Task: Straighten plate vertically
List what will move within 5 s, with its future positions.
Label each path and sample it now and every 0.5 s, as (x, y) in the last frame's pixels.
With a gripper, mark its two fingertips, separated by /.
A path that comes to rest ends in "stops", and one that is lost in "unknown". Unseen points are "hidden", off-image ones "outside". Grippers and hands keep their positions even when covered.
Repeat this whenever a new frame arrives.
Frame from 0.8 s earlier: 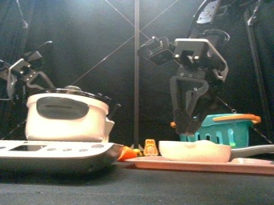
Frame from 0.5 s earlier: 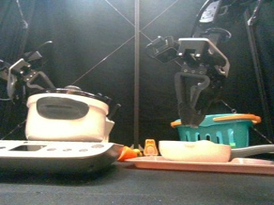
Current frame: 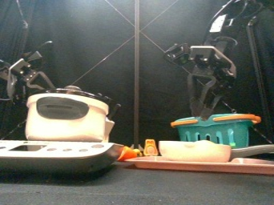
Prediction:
pink divided plate: (205, 164) (205, 164) (205, 164) (205, 164) (205, 164) (205, 164) (205, 164) (204, 164) (204, 164) (203, 164) (199, 163)
right gripper: (196, 116)/(205, 119) (211, 131)/(218, 133) (226, 146)/(232, 147) (233, 154)/(238, 154) (234, 157)/(238, 158) (234, 160)/(238, 161) stops

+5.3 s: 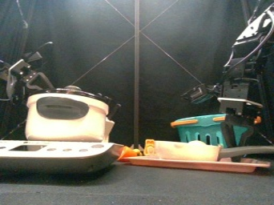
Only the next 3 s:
pink divided plate: (195, 163) (209, 162) (222, 162) (221, 161) (223, 161) stops
toy frying pan with gray handle: (198, 151) (209, 151) (220, 151) (216, 151) stops
white toy egg: (197, 148) (208, 149) (222, 148) (217, 148) stops
right gripper: (234, 161)/(238, 162) (247, 160)/(251, 161) (264, 159)/(268, 160) (264, 158)/(270, 159) (266, 159)/(272, 160) stops

